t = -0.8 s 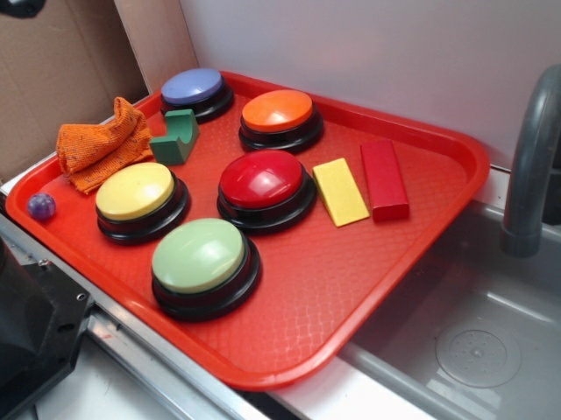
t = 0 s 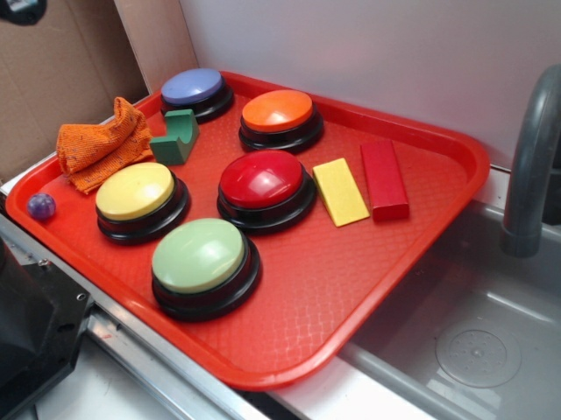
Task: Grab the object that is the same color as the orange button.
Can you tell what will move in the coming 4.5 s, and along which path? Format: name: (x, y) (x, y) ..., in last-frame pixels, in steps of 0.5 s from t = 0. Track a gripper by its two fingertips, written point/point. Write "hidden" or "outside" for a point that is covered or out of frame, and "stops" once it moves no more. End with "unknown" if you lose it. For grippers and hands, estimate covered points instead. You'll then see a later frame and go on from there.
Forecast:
orange cloth: (105, 145) (105, 145) (105, 145) (105, 145) (105, 145) (106, 147) (107, 147) (115, 138) (129, 124) (139, 112)
robot's right gripper: outside/(38, 24) (22, 34)/(54, 45) (41, 67)/(67, 81) (57, 98)/(81, 122) (60, 121)/(84, 148) (66, 131)/(92, 160) (74, 148)/(92, 164) (76, 155)/(86, 164) (84, 128)/(95, 133) (114, 123)/(124, 128)

